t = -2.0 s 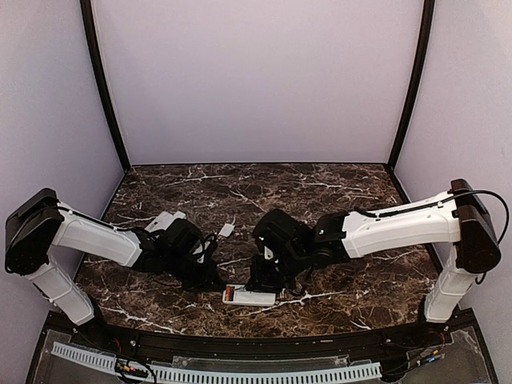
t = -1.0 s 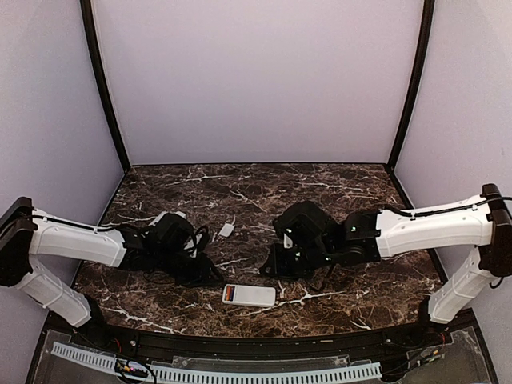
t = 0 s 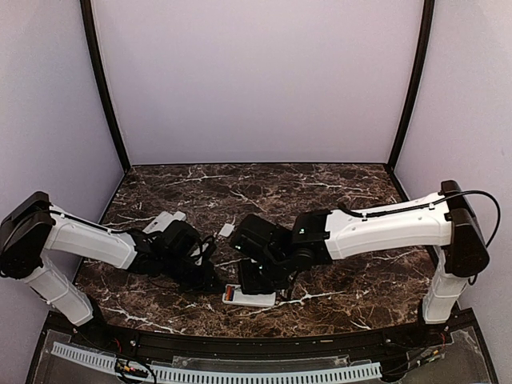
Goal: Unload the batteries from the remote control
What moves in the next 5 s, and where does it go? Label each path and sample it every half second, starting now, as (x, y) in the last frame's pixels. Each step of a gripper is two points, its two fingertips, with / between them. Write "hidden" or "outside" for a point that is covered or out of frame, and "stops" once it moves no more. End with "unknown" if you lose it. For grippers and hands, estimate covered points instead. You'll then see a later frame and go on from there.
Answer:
white remote control: (250, 295) (250, 295) (250, 295) (250, 295) (250, 295) (250, 295) (250, 295) (253, 296) (249, 294) (240, 283) (239, 270)
thin clear-handled screwdriver: (250, 285) (249, 285) (253, 286) (260, 272) (273, 257) (296, 257) (301, 257) (299, 257) (299, 258) (298, 258) (294, 256)
robot's left gripper: (222, 291)/(225, 290) (223, 293)/(226, 293) (225, 291)/(225, 291) (225, 289)/(225, 289) (219, 278)/(229, 278) (240, 273)/(254, 285) (246, 279)/(258, 294) (246, 291)/(259, 309) (236, 289)/(250, 304) (226, 275)/(244, 283) (227, 272)/(248, 275)
robot's right gripper: (244, 289)/(248, 289) (242, 288)/(246, 288) (250, 290)/(252, 291) (253, 289)/(255, 290) (282, 255)/(284, 256) (301, 256)/(304, 257) (302, 257)/(305, 258) (300, 257)/(302, 258) (299, 258)/(302, 259) (301, 259)/(303, 260) (293, 258)/(296, 259)

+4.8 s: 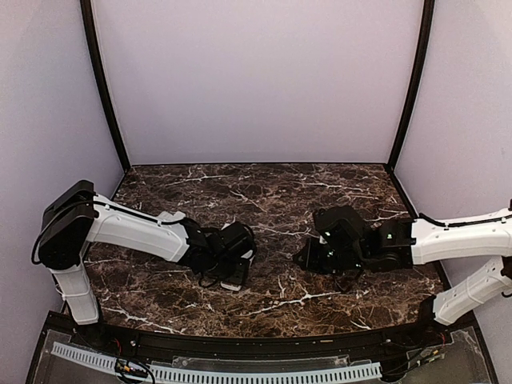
orange battery: (233, 284) (234, 284) (234, 284) (234, 284) (234, 284) (234, 284) (229, 282) (227, 282) (227, 281) (225, 280) (222, 279)
thin clear-handled screwdriver: (294, 258) (294, 253) (290, 256) (272, 263) (263, 266) (260, 272) (258, 274) (256, 275) (254, 275) stops
robot's left gripper: (227, 271)/(246, 275) (227, 272)/(255, 273) (218, 267)/(240, 265) (221, 247)/(236, 248) (225, 256)/(237, 259) (233, 260)/(242, 262) (237, 260)/(245, 262) stops
robot's right gripper: (295, 258)/(298, 259) (294, 254)/(297, 254) (293, 258)/(295, 257) (277, 271)/(279, 270) (265, 267)/(267, 265) (263, 273)/(265, 271) (261, 277)/(263, 275) (257, 277)/(259, 276) stops

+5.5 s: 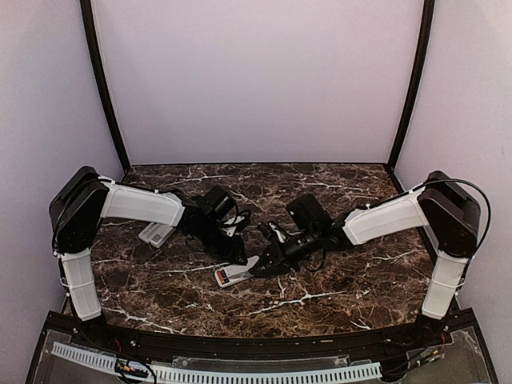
robot's left gripper: (239, 262)/(246, 264) (239, 262)/(246, 264) (239, 262)/(246, 264) (239, 262)/(246, 264) (239, 263)/(246, 264) (239, 264)/(246, 265) (228, 237)/(244, 238) (200, 262)/(212, 260) (208, 268)/(216, 266) (209, 270)/(213, 269) (212, 271)/(214, 270)

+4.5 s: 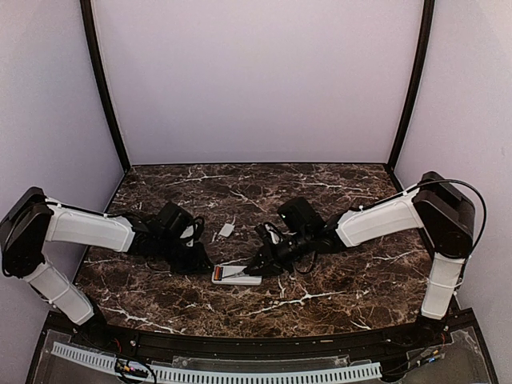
thin clear-handled screwdriver: (246, 272) (246, 272) (246, 271) (247, 272) (245, 258) (248, 263) (247, 267) (244, 268) (241, 268) (238, 268) (237, 269)
robot's right gripper: (248, 272)/(250, 273) (248, 272)/(250, 273) (248, 271)/(250, 272) (249, 273)/(251, 274) (247, 257)/(249, 258) (252, 264)/(254, 265) (249, 271)/(252, 271) (245, 270)/(248, 271) (241, 269)/(244, 270) (237, 267)/(240, 267) (235, 273)/(238, 274)

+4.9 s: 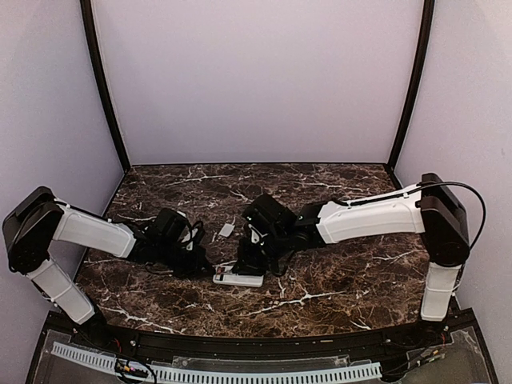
orange battery: (220, 270) (216, 268) (210, 266) (205, 265) (202, 264) (202, 264) (202, 264) hidden hidden (202, 264) (202, 264)
dark blue battery: (222, 275) (219, 274) (218, 273) (218, 273) (218, 273) (218, 273) (219, 274) (232, 292) (257, 288) stops
thin clear-handled screwdriver: (237, 269) (238, 269) (235, 266) (237, 259) (271, 254) (290, 252) (294, 252) (295, 252) (297, 251) (299, 259) (291, 276)
robot's left gripper: (215, 273)/(215, 273) (208, 272)/(210, 271) (195, 265)/(201, 263) (192, 264)/(200, 261) (207, 253)/(220, 251) (232, 256)/(248, 258) (227, 263)/(242, 266) (225, 285)/(240, 287) (242, 297)/(258, 298) (224, 259)/(242, 259) (221, 265)/(235, 267)
robot's right gripper: (234, 273)/(237, 274) (237, 273)/(240, 274) (235, 269)/(237, 269) (237, 264)/(239, 265) (275, 249)/(278, 250) (292, 251)/(294, 252) (296, 252)/(298, 252) (296, 252)/(299, 253) (299, 251)/(302, 251) (300, 261)/(303, 261) (289, 283)/(292, 284)

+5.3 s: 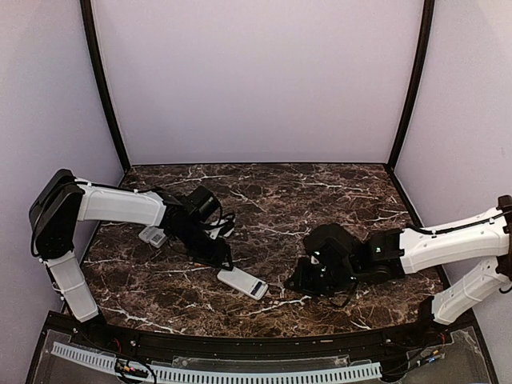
dark blue battery: (257, 288) (257, 288) (257, 288) (257, 288) (257, 288) (257, 288) (255, 287) (250, 290) (246, 295) stops
thin clear-handled screwdriver: (286, 285) (281, 287) (279, 288) (280, 290) (281, 292) (281, 292) (280, 291) (276, 293) (271, 295) stops
robot's right gripper: (286, 286)/(289, 286) (281, 288)/(284, 289) (278, 289)/(281, 290) (279, 291)/(282, 292) (280, 292)/(282, 293) (281, 292)/(283, 293) (280, 292)/(283, 293) (277, 295)/(279, 295) (273, 295)/(276, 296) stops

